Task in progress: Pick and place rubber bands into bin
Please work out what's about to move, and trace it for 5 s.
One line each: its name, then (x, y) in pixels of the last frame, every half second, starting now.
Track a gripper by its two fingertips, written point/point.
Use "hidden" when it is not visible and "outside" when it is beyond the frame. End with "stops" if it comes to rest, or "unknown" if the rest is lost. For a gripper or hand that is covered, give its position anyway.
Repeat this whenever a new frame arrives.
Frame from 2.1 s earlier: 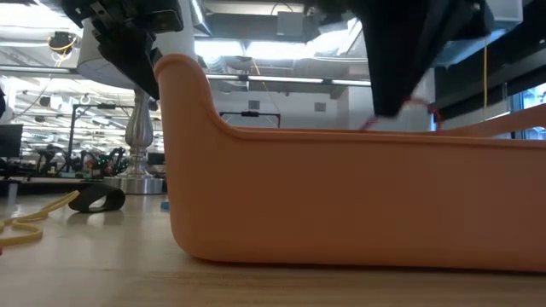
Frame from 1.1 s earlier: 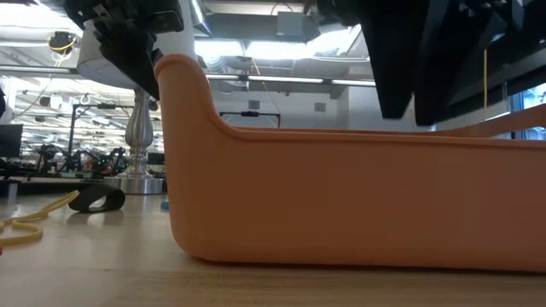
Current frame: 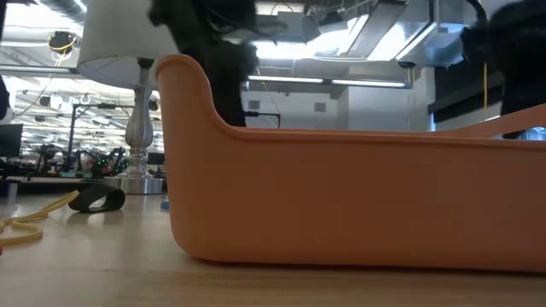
green rubber band: hidden hidden hidden (247, 77) (275, 99) (302, 121) hidden hidden hidden hidden hidden
robot's left gripper: (236, 135)/(243, 130) (229, 187)/(244, 187) (222, 212)/(224, 213) (236, 126)/(236, 126) (281, 68)/(281, 68) (285, 180)/(285, 180) (298, 171)/(298, 164) (256, 124)/(251, 109) (241, 61)/(241, 61) (194, 71)/(194, 71) (87, 101)/(87, 101)
robot's right gripper: (511, 132)/(516, 138) (524, 148)/(524, 156) (526, 146)/(523, 154) (521, 145)/(518, 153) (515, 144)/(512, 152) (517, 144)/(514, 152) (519, 146)/(515, 153) (517, 143)/(512, 150) (528, 136)/(524, 145) outside outside

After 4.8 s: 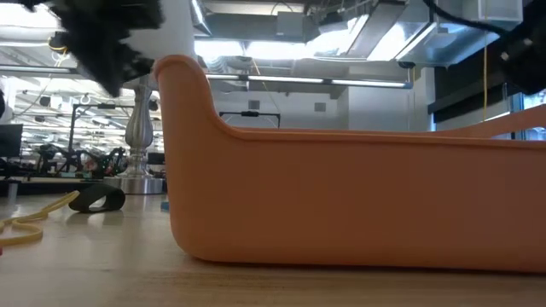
robot's left gripper: (117, 96)/(117, 96) (77, 92)/(77, 92) (102, 82)/(102, 82) (113, 86)/(113, 86) (112, 86)/(112, 86) (110, 85)/(109, 85) (110, 85)/(109, 85) (104, 88)/(104, 88) (130, 112)/(130, 112) (115, 170)/(125, 168) (106, 207)/(113, 207)
robot's right gripper: outside outside outside outside outside (453, 107)/(454, 108) (464, 110)/(481, 112) (528, 27)/(528, 31) outside outside outside

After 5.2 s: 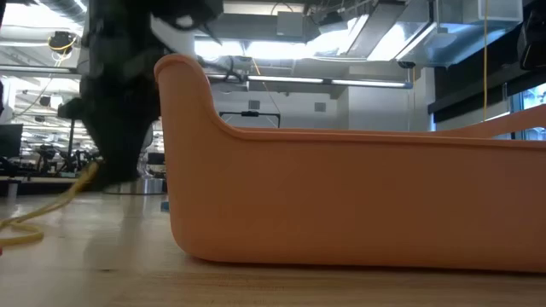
wide black band: (109, 177) (205, 46) (268, 40) (303, 65) (299, 125) hidden hidden hidden hidden hidden hidden
yellow rubber band: (43, 211) (111, 220) (107, 219) stops
robot's left gripper: (125, 185)/(125, 185) (217, 54)/(218, 54) outside (325, 76)/(325, 75) (308, 136)/(317, 118) (276, 52)/(282, 32) (205, 53)/(205, 53) (160, 94)/(160, 94) (154, 99)/(154, 99) stops
robot's right gripper: outside outside outside outside outside outside (426, 113)/(432, 128) (420, 185)/(435, 188) (442, 224)/(448, 223) (423, 152)/(424, 152) (363, 17)/(363, 17)

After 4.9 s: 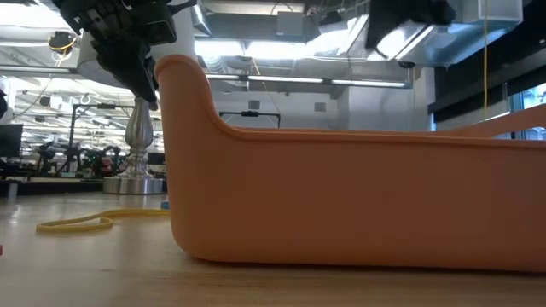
teal rubber band: (374, 77) (384, 96) (393, 115) (398, 135) (397, 152) hidden hidden hidden hidden hidden hidden
robot's left gripper: (153, 100)/(153, 100) (153, 100)/(153, 100) (153, 100)/(153, 100) (153, 100)/(153, 100) (153, 100)/(153, 100) (153, 100)/(153, 100) (153, 100)/(153, 100) (159, 101)/(159, 100) (177, 94)/(177, 94) (221, 51)/(222, 51) (228, 40)/(228, 39)
robot's right gripper: (372, 49)/(372, 49) outside (388, 75)/(388, 75) (396, 114)/(396, 114) (398, 131)/(403, 136) (398, 51)/(411, 82) (475, 57)/(482, 70) (494, 133)/(511, 148) (496, 144)/(513, 158) (474, 135)/(490, 150) (470, 132)/(487, 148)

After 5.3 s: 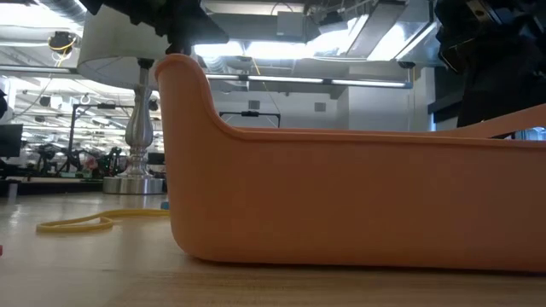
robot's left gripper: (228, 40)/(228, 39) (233, 29)/(233, 29) (264, 61)/(264, 61) (266, 151)/(267, 151) (252, 194)/(252, 197) (250, 181)/(250, 181) (275, 115)/(275, 115) (264, 145)/(270, 144) (251, 193)/(257, 195) (247, 189)/(247, 189) (296, 53)/(296, 53)
robot's right gripper: (469, 130)/(486, 146) (467, 128)/(484, 145) (450, 129)/(468, 145) (434, 132)/(453, 147) (433, 132)/(452, 147) (432, 139)/(449, 151) (539, 169)/(539, 174) (497, 138)/(497, 143) (455, 119)/(457, 124) (455, 122)/(456, 127) (480, 131)/(480, 135)

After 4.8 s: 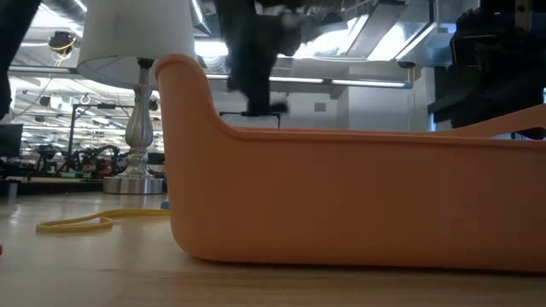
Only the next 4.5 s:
wide black band: (268, 108) (310, 81) (335, 65) hidden hidden hidden hidden hidden hidden hidden
robot's left gripper: (265, 121)/(265, 121) (331, 11)/(332, 11) (323, 134)/(324, 134) (305, 164)/(323, 157) (297, 38)/(310, 16) (264, 44)/(264, 44) (264, 59)/(264, 58) (235, 95)/(235, 95) (188, 99)/(188, 99) (163, 94)/(163, 93)
robot's right gripper: (460, 124)/(460, 128) (520, 141)/(518, 146) (530, 144)/(527, 149) (530, 144)/(527, 148) (529, 144)/(526, 149) (526, 143)/(523, 148) (492, 135)/(493, 140) (484, 129)/(487, 135) outside outside

